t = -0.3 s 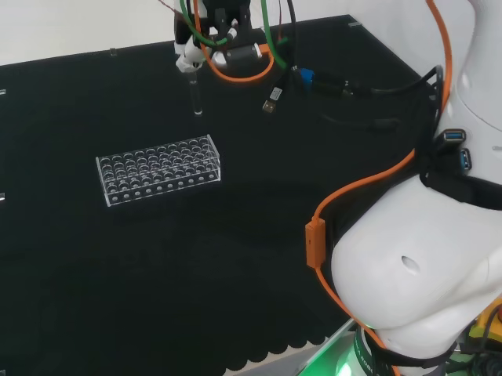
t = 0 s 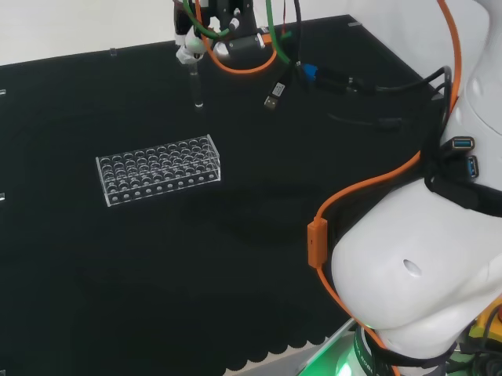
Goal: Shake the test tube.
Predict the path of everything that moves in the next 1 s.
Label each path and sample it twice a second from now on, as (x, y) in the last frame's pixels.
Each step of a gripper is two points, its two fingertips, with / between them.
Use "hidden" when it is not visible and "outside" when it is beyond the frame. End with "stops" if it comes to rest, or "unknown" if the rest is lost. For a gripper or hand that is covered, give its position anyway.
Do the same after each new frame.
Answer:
clear test tube: (195, 80) (182, 78) (175, 79)
robot gripper: (192, 61)/(189, 54) (179, 58)/(176, 51) (172, 59)/(169, 51)

